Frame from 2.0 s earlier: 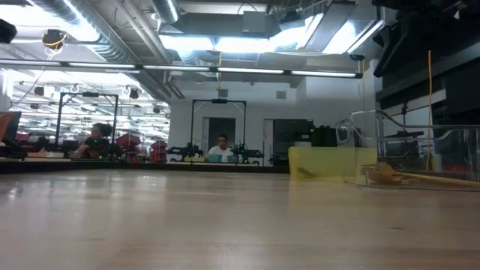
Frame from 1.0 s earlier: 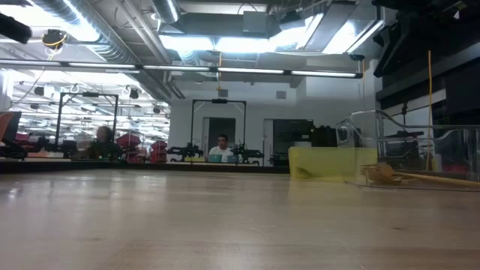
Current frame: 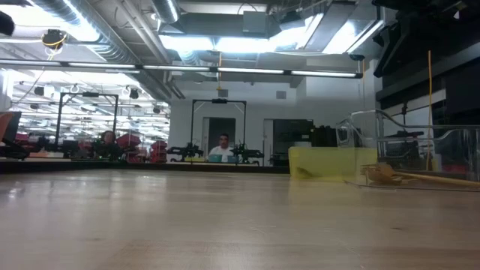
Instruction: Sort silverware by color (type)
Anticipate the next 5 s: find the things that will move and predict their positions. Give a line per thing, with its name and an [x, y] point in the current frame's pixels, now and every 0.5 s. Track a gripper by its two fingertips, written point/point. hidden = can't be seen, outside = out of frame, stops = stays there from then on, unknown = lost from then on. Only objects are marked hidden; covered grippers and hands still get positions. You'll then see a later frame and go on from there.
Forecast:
robot's left gripper: outside outside outside outside [167, 81]/[167, 80] [261, 22]/[261, 22] outside outside outside outside outside
robot's right gripper: [382, 79]/[375, 81] [382, 79]/[375, 81] [382, 79]/[375, 81] [382, 79]/[375, 81] [381, 78]/[374, 80] [367, 65]/[362, 69] [337, 21]/[333, 29] outside outside outside outside

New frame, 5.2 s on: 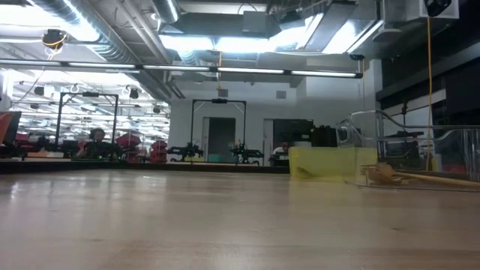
robot's left gripper: outside outside [129, 18]/[128, 18] [134, 45]/[134, 44] [135, 44]/[135, 43] [122, 17]/[122, 17] [124, 30]/[124, 30] [123, 51]/[123, 51] [123, 62]/[122, 62] stops
robot's right gripper: outside outside [419, 12]/[410, 22] [412, 24]/[402, 34] [418, 14]/[407, 24] [418, 13]/[408, 23] [417, 16]/[407, 26] [398, 47]/[390, 55] [393, 71]/[386, 78] [389, 74]/[383, 79] [380, 71]/[377, 75]

